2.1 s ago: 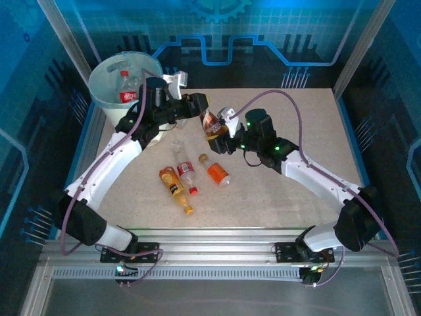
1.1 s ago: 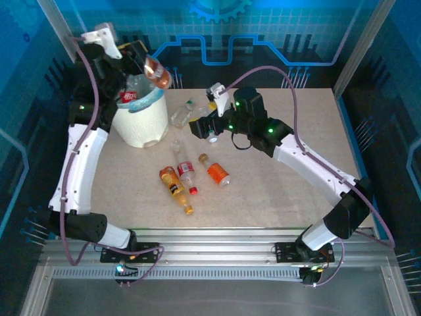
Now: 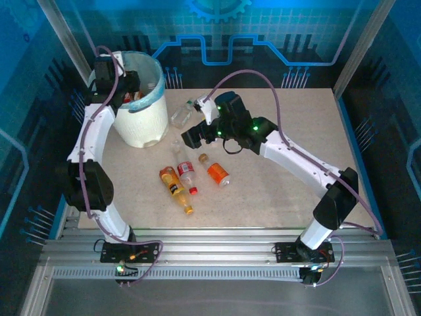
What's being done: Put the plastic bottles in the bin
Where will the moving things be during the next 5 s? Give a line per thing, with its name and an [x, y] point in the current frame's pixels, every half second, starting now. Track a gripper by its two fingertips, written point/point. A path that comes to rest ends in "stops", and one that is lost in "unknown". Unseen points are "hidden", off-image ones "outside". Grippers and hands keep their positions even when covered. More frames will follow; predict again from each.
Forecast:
clear bottle with orange label: [216, 171] [216, 171] [216, 171] [216, 171] [216, 171] [216, 170] [216, 166] [210, 149] [205, 132] [207, 130] [208, 126]
robot's left gripper: [126, 78]/[134, 77] [133, 87]/[140, 86] [128, 78]/[143, 75] [113, 63]/[133, 61] [170, 117]/[186, 130] [178, 135]/[192, 148] [176, 121]/[191, 130] [193, 100]/[201, 106] [199, 101]/[202, 109] [207, 108]/[207, 114] [203, 100]/[206, 106]
robot's right gripper: [184, 135]/[203, 121] [184, 138]/[203, 124] [184, 136]/[202, 123] [187, 140]/[207, 128] [208, 174]/[226, 162] [212, 183]/[225, 174] [216, 178]/[227, 171] [201, 150]/[209, 141] [201, 150]/[207, 139] [204, 150]/[209, 138] [204, 149]/[217, 129]

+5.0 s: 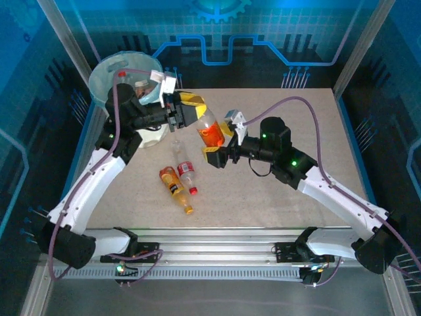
clear bottle with orange label: [208, 126] [156, 92] [113, 81] [104, 86] [111, 95] [111, 96] [111, 96] hidden [109, 96] stops
robot's left gripper: [203, 100]/[205, 106] [144, 71]/[154, 72] [75, 60]/[86, 55] [88, 72]/[98, 68] [92, 76]/[112, 72] [96, 74]/[114, 70] [107, 69]/[125, 66] [153, 85]/[171, 87] [168, 99]/[185, 105] [169, 106]/[186, 112] [168, 105]/[185, 112]
robot's right gripper: [204, 149]/[217, 129] [202, 140]/[217, 122] [196, 141]/[211, 124] [192, 146]/[206, 129] [189, 149]/[203, 131] [188, 151]/[202, 133] [186, 143]/[205, 129] [196, 120]/[216, 117] [193, 128]/[212, 124] [198, 132]/[211, 129] [202, 134]/[212, 131]

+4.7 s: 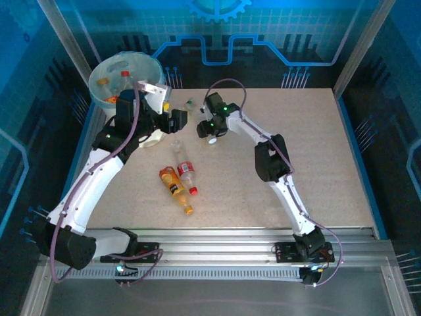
clear bottle with green label and white cap: [205, 124] [207, 126] [212, 120] [206, 116] [203, 114] [153, 81] [115, 59] [123, 76] [133, 81] [138, 81] [142, 82]
robot's left gripper: [169, 106]/[186, 112] [167, 106]/[185, 111] [174, 97]/[190, 97] [195, 101]/[205, 99] [193, 99]/[203, 97] [143, 70]/[155, 65] [97, 51]/[111, 44] [111, 66]/[125, 61] [125, 73]/[138, 69] [127, 74]/[143, 69] [141, 80]/[151, 78]
robot's right gripper: [201, 134]/[212, 131] [204, 136]/[214, 133] [208, 133]/[217, 128] [200, 130]/[208, 121] [199, 134]/[214, 120] [208, 133]/[226, 118] [209, 135]/[227, 119] [209, 138]/[227, 122] [206, 138]/[222, 122] [206, 140]/[222, 125] [204, 143]/[219, 128]

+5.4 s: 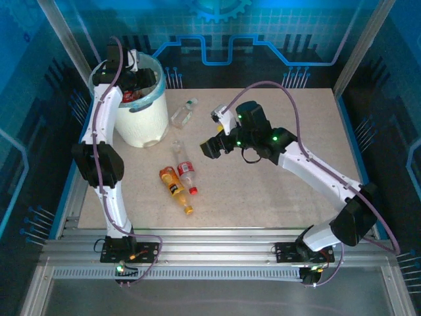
cola bottle with red label and cap: [184, 167] [184, 167] [184, 167] [188, 162] [194, 154] [201, 145] [207, 135] [212, 135] [213, 131] [213, 130] [209, 131]
robot's left gripper: [140, 82]/[152, 79] [117, 73]/[135, 70] [134, 117]/[153, 122] [135, 118]/[154, 124] [134, 109]/[152, 110] [169, 104]/[183, 104] [187, 108]/[201, 110] [192, 106]/[207, 110] [189, 98]/[204, 101] [201, 98]/[212, 102] [207, 101]/[217, 105]
robot's right gripper: [202, 145]/[218, 130] [188, 150]/[205, 140] [180, 173]/[195, 164] [183, 174]/[195, 168] [194, 168]/[205, 163] [197, 154]/[207, 149] [202, 147]/[212, 140] [208, 147]/[218, 140] [208, 142]/[218, 135] [208, 143]/[218, 135] [204, 144]/[213, 136]

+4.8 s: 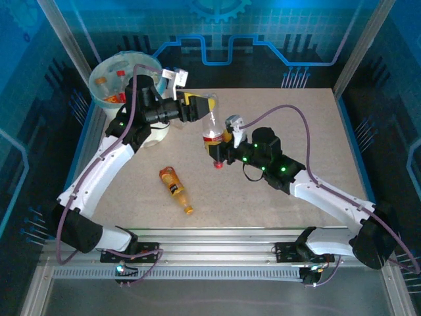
cola bottle with red label and cap: [213, 130] [207, 130] [203, 127] [162, 98] [117, 65] [118, 72] [128, 86] [128, 87] [128, 88] [131, 87] [132, 87]
robot's left gripper: [204, 99]/[214, 102] [208, 103]/[216, 106] [204, 101]/[212, 104] [165, 74]/[179, 75] [78, 34]/[93, 26] [100, 51]/[113, 43] [117, 66]/[129, 60] [115, 65]/[130, 58] [116, 62]/[127, 57] [125, 80]/[132, 77] [117, 70]/[127, 65]
robot's right gripper: [208, 143]/[217, 135] [203, 145]/[212, 136] [202, 146]/[215, 134] [204, 144]/[221, 131] [205, 142]/[222, 129] [204, 141]/[222, 129] [201, 143]/[218, 131] [201, 143]/[218, 131] [200, 145]/[217, 133] [199, 147]/[216, 135] [196, 145]/[213, 134]

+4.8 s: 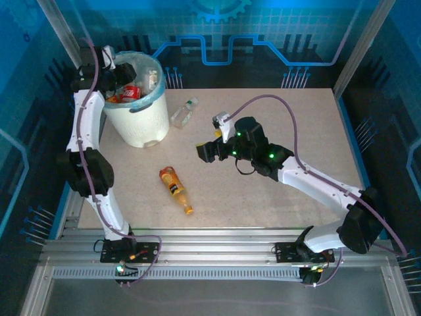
orange juice bottle with yellow cap: [176, 189] [176, 189] [176, 189] [178, 187] [183, 182] [185, 162] [191, 163] [198, 165] [202, 164] [195, 154] [130, 76]
robot's left gripper: [122, 77]/[132, 72] [114, 82]/[128, 80] [125, 140]/[141, 140] [123, 145]/[141, 143] [131, 137]/[148, 135] [164, 137]/[176, 136] [177, 135]/[187, 136] [184, 137]/[195, 138] [195, 141]/[203, 142] [182, 130]/[192, 130] [107, 61]/[123, 57]
robot's right gripper: [198, 146]/[215, 134] [178, 161]/[195, 148] [172, 199]/[187, 185] [180, 201]/[191, 191] [187, 198]/[196, 189] [187, 181]/[196, 171] [193, 181]/[202, 171] [199, 182]/[207, 172] [203, 184]/[212, 173] [207, 184]/[225, 166] [196, 157]/[215, 141]

